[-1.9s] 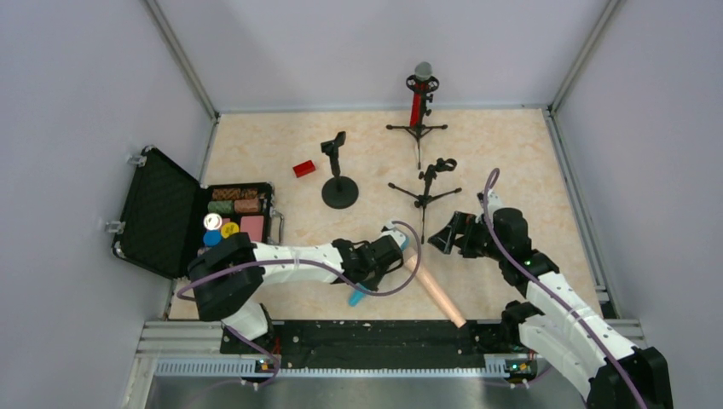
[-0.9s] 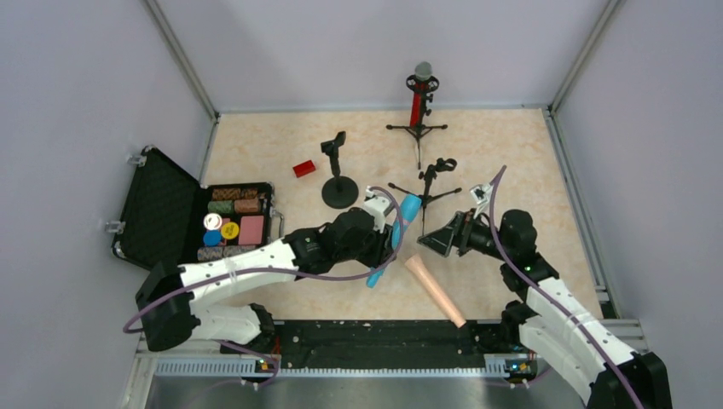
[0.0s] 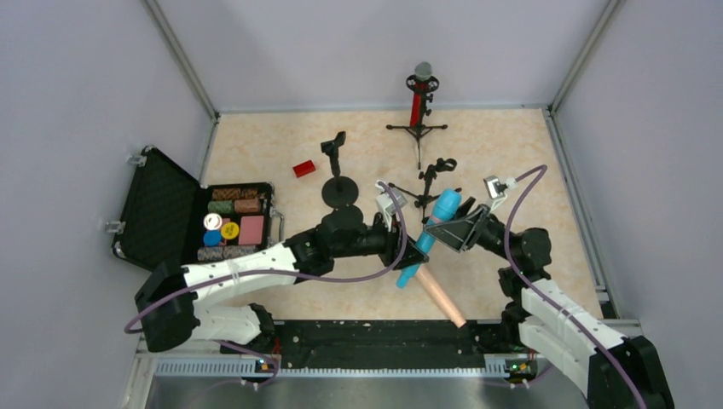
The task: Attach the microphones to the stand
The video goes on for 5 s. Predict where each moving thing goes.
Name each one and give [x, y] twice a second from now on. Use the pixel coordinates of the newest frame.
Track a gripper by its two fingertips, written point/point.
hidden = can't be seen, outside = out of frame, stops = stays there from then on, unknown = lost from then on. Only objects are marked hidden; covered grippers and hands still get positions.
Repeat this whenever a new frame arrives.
blue microphone: [429, 237] [430, 238] [442, 242] [449, 246] [453, 249] stops
black tripod microphone stand: [426, 194] [426, 194] [426, 194] [426, 194] [427, 193] [434, 192] [432, 198] [429, 208] [430, 210] [432, 207] [437, 204]
robot's left gripper: [423, 250]/[428, 257] [421, 243]/[435, 259] [400, 205]/[416, 211] [408, 179]/[431, 188] [423, 166]/[441, 178] [438, 166]/[438, 166] [426, 164]/[426, 164] [413, 162]/[428, 184] [426, 182]/[435, 210] [437, 171]/[448, 200] [448, 178]/[454, 193]
robot's right gripper: [425, 226]/[423, 218] [423, 223]/[423, 219] [434, 226]/[439, 225] [442, 232]/[449, 231] [445, 233]/[452, 233] stops

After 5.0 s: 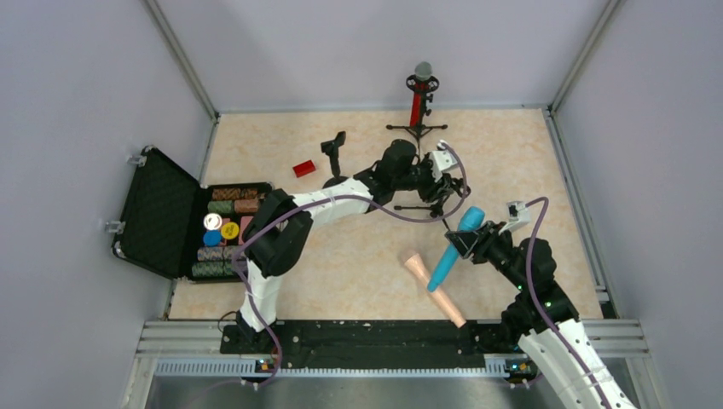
blue microphone: [456, 249] [456, 248] [457, 245] [453, 238] [446, 233] [444, 229] [443, 223] [439, 208] [430, 185] [411, 168] [386, 150]
black tripod microphone stand: [437, 203] [433, 197] [403, 194] [368, 208] [342, 226] stops
robot's left gripper: [449, 179]/[453, 191] [442, 173]/[445, 178] [402, 158]/[409, 162] [361, 184]/[368, 187] [326, 203]/[334, 205] [316, 206]/[344, 210] [319, 208]/[352, 216] [337, 202]/[367, 216] [336, 187]/[363, 197] [308, 186]/[331, 184] [273, 188]/[299, 179]
robot's right gripper: [448, 233]/[455, 233] [448, 233]/[456, 233] [449, 233]/[456, 233] [445, 224]/[452, 223] [434, 218]/[441, 216] [433, 216]/[439, 213] [432, 213]/[439, 210] [430, 199]/[437, 195] [419, 175]/[425, 170] [398, 159]/[404, 153] [369, 142]/[374, 135]

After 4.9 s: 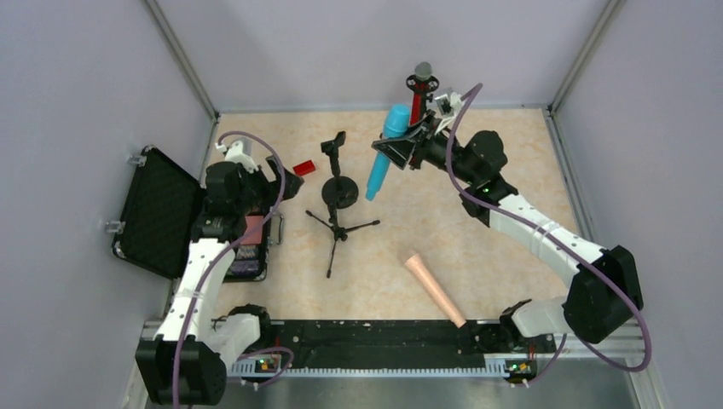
blue microphone: [387, 150] [378, 149] [369, 148] [363, 148] [365, 151] [366, 155] [365, 162] [359, 164] [354, 166] stops
robot's right gripper: [373, 142]/[379, 136] [351, 140]/[358, 134] [349, 137]/[356, 131] [348, 140]/[355, 133] [349, 149]/[356, 140] [354, 148]/[361, 139] [351, 156]/[358, 148] [345, 160]/[352, 151] [337, 164]/[345, 154] stops

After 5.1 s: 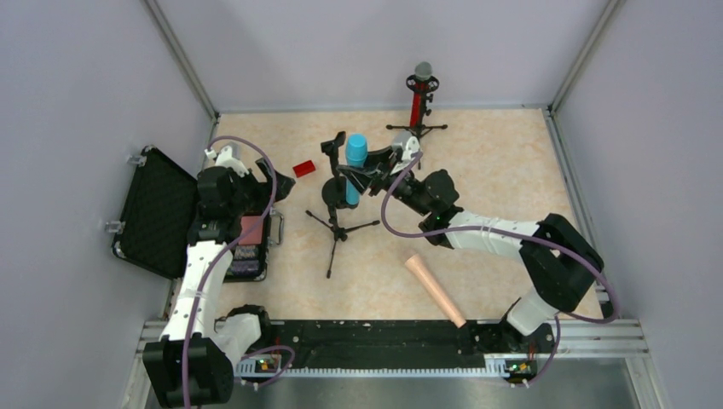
blue microphone: [355, 169] [359, 172] [359, 178] [359, 181] [359, 183] [359, 183] [359, 183] [356, 177] [345, 169] [347, 157] [357, 158]
black tripod microphone stand: [340, 228] [340, 228] [340, 229] [340, 231] [340, 232] [340, 232] [340, 232] [342, 229] [344, 226] [355, 221] [363, 229]
robot's left gripper: [268, 191]/[292, 180] [268, 191]/[293, 180] [279, 185]/[301, 179] [301, 183]/[316, 183] [326, 199]/[346, 213] [328, 201]/[348, 219] [332, 198]/[350, 215] [336, 202]/[343, 210] [332, 200]/[340, 208] [344, 191]/[352, 200] [353, 196]/[360, 205]
robot's right gripper: [338, 167]/[345, 157] [343, 171]/[350, 162] [342, 215]/[354, 191] [356, 217]/[367, 194] [362, 217]/[372, 195] [363, 218]/[373, 195] [366, 218]/[376, 195] [367, 220]/[378, 197] [369, 223]/[382, 202] [355, 224]/[369, 203] [350, 224]/[359, 211]

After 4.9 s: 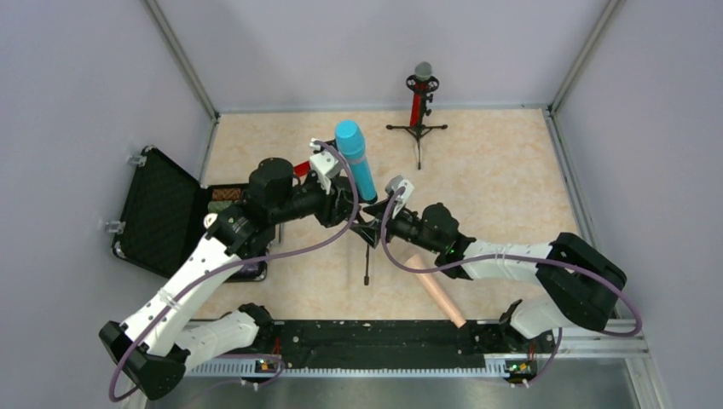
blue microphone: [357, 160] [357, 140] [351, 137] [347, 129] [340, 123] [341, 123] [345, 121] [361, 116] [383, 105] [383, 70] [382, 55]
black tripod microphone stand: [364, 230] [358, 223] [356, 220] [354, 217] [352, 213] [358, 211] [374, 205] [384, 200] [387, 190] [384, 156] [375, 139]
robot's left gripper: [353, 197]/[361, 206] [346, 187]/[356, 194] [342, 183]/[351, 190] [337, 176]/[347, 183] [331, 168]/[342, 177] [336, 168]/[346, 177] [348, 164]/[358, 173] [360, 154]/[370, 162] [369, 148]/[379, 154] [368, 114]/[378, 119] [362, 99]/[372, 104]
robot's right gripper: [350, 224]/[361, 209] [347, 220]/[348, 218] [346, 222]/[348, 219] [343, 219]/[345, 216] [346, 215]/[347, 212] [350, 222]/[359, 208] [366, 229]/[385, 203] [384, 229]/[403, 205] [409, 202]/[425, 194] [429, 195]/[442, 195] [427, 199]/[442, 200]

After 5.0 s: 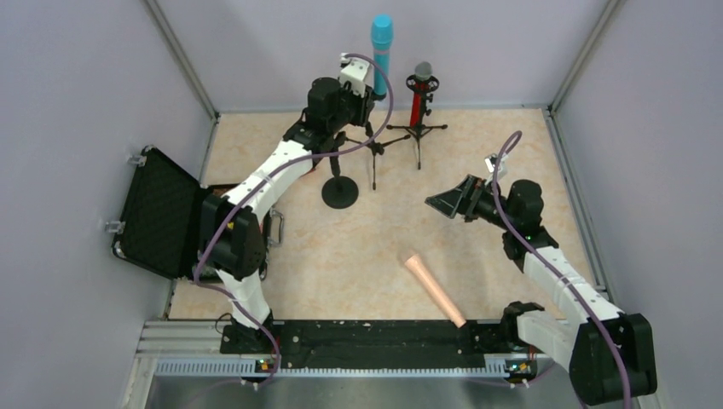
blue microphone: [382, 54] [393, 61] [403, 60] stops
black round-base microphone stand: [338, 174] [338, 174] [338, 174] [338, 174] [338, 174] [338, 174] [339, 174] [338, 182] [340, 200] [356, 217] [361, 230]
robot's left gripper: [362, 99]/[372, 104] [367, 104]/[376, 109] [360, 94]/[385, 106] [350, 81]/[380, 95] [314, 101]/[343, 112] [323, 139]/[347, 149] [333, 148]/[349, 156] [335, 151]/[345, 158] [336, 173]/[345, 183] [351, 190]/[357, 202] [363, 207]/[367, 221]
robot's right gripper: [427, 199]/[442, 200] [426, 204]/[441, 206] [426, 204]/[440, 207] [426, 204]/[440, 207] [425, 205]/[439, 208] [425, 208]/[439, 212] [425, 211]/[438, 215] [425, 216]/[440, 220] [426, 216]/[444, 217] [416, 235]/[438, 230] [418, 245]/[443, 239]

